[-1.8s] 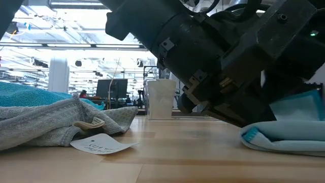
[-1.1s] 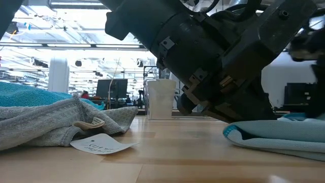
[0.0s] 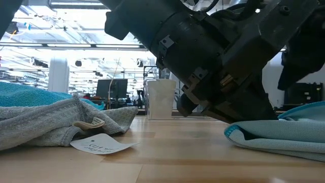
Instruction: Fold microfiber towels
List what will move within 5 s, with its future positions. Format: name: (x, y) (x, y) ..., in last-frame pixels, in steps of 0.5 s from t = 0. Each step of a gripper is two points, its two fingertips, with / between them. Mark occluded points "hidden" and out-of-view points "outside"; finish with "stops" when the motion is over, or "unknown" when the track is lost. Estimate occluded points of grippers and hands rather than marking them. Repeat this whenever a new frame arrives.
robot's right gripper: (281, 85)/(280, 89) (271, 91)/(269, 96) (280, 118)/(276, 117) (276, 112)/(272, 114) (286, 126)/(283, 126) (290, 118)/(288, 118) (309, 114)/(307, 116) outside/(323, 99) outside outside outside

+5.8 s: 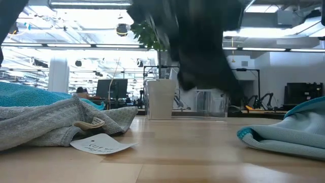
light blue towel with teal trim: (298, 133) (303, 131) (303, 131) (304, 131) (306, 131) (304, 123) (275, 99) (253, 76) (278, 73) (256, 74) (234, 75)
robot's left gripper: (239, 91)/(239, 91) (270, 45)/(273, 33) (296, 27)/outside (281, 35)/(290, 3) (277, 44)/(288, 15) outside outside outside outside outside outside
robot's right gripper: outside outside outside outside outside outside (255, 79)/(255, 79) (244, 30)/(244, 30) (268, 36)/(268, 36) (245, 46)/(245, 46) (222, 25)/(222, 25)

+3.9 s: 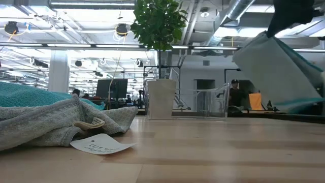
light blue towel with teal trim: (282, 73) (260, 74) (238, 75) (232, 75) (234, 74) (233, 70) (230, 63) (237, 67) (250, 78) (251, 72) (248, 71)
robot's left gripper: outside outside outside (173, 10)/outside (190, 36)/(193, 30) (191, 46)/(192, 43) (205, 28)/(205, 28) (206, 28)/(206, 27) (218, 43)/(218, 43) (224, 37)/(224, 37) (224, 37)/(224, 37)
robot's right gripper: (268, 37)/(268, 37) (257, 52)/(257, 52) (221, 29)/(221, 29) (227, 18)/(228, 18) (227, 14)/(227, 14) (229, 16)/(229, 17) (250, 29)/(250, 29) (244, 31)/(244, 31) (251, 29)/(251, 29) (254, 27)/(255, 28) (253, 18)/(255, 25)

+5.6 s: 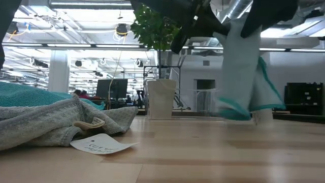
light blue towel with teal trim: (245, 70) (269, 48) (285, 39) (296, 38) (301, 38) (311, 33) (304, 42) (290, 59) (280, 79) (279, 85) (266, 90)
robot's left gripper: (227, 33)/(227, 33) (233, 21)/(235, 17) outside outside (251, 16)/outside outside outside (252, 29)/(252, 29) (246, 66)/(246, 66) (249, 47)/(249, 47) (240, 74)/(240, 74)
robot's right gripper: (242, 36)/(245, 40) (259, 8)/(259, 9) outside outside outside outside outside (303, 27)/(302, 28) (292, 56)/(292, 56) (292, 52)/(291, 51) (278, 69)/(278, 68)

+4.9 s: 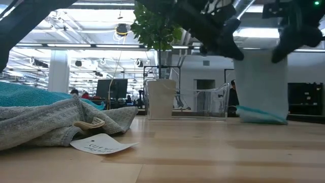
light blue towel with teal trim: (262, 86) (284, 104) (291, 111) (290, 115) (292, 116) (301, 123) (307, 127) (309, 128) (310, 128) (311, 129) (314, 130)
robot's left gripper: (239, 59)/(239, 59) (248, 100)/(248, 100) (252, 120)/(253, 120) (241, 102)/(241, 102) outside outside outside outside outside outside outside
robot's right gripper: (277, 61)/(277, 61) (311, 98)/(310, 97) outside outside outside outside outside (299, 48)/(276, 54) (289, 83)/(265, 86) (286, 107)/(269, 107) (279, 84)/(278, 85)

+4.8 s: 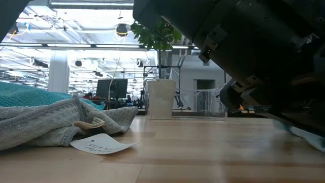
light blue towel with teal trim: (312, 129) (317, 131) (323, 133) (321, 129) (320, 130) (319, 131) (319, 131) (319, 127) (318, 123) (317, 121) (316, 121)
robot's right gripper: (280, 105)/(277, 105) (321, 83)/(319, 84) outside outside outside outside outside outside outside outside outside

